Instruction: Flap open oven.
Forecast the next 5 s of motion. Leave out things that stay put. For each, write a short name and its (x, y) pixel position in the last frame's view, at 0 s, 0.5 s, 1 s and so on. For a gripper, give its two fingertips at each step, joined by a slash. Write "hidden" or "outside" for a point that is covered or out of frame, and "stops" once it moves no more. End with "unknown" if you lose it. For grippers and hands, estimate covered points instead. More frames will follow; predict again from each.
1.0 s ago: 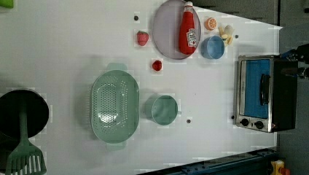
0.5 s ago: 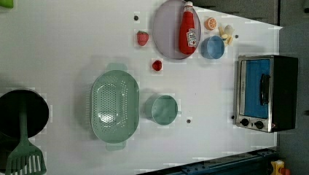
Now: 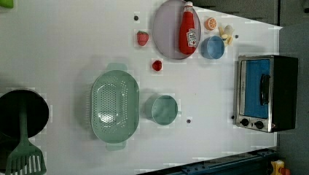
blue oven door with black handle: (257, 89) (257, 89) (257, 89) (257, 89) (257, 89) (257, 89) (257, 89) (257, 89) (251, 89) (238, 88) (232, 88)
robot gripper: outside (294, 116)/(296, 119) outside (298, 102)/(300, 103) (281, 91)/(284, 93) (268, 90)/(272, 91) (265, 89)/(268, 90) (263, 89)/(266, 89) (250, 88)/(253, 90) (226, 90)/(229, 91) (219, 89)/(222, 91)

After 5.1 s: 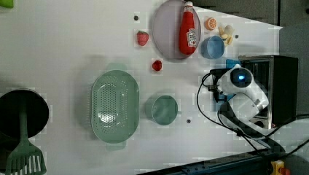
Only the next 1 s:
robot gripper: (218, 89)/(221, 90) (229, 77)/(231, 70) (270, 75)/(271, 69)

